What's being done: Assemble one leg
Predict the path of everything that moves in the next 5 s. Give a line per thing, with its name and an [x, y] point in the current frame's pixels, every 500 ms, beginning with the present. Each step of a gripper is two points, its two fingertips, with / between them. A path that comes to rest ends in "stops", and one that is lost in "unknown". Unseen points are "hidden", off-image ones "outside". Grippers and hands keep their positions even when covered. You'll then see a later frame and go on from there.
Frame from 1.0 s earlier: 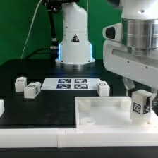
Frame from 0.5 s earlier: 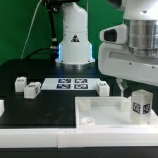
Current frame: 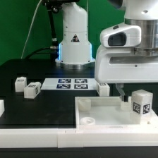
white table leg with tags: [141, 107] [141, 107] [141, 107] [142, 108] [142, 108] [142, 108] [142, 108] [142, 108] [142, 108] [141, 109] [138, 108]
white square tabletop: [114, 114] [114, 114] [114, 114] [113, 114] [114, 114] [114, 114] [114, 114] [114, 114] [114, 114] [113, 114] [110, 113]
gripper: [128, 101]/outside [130, 105]/[154, 97] [136, 103]/[147, 100] [135, 101]/[149, 101] [136, 100]/[148, 104] [129, 98]/[156, 106] [129, 101]/outside [130, 105]/[156, 99] [132, 106]/[150, 100] [134, 103]/[148, 102] [132, 102]/[147, 104]

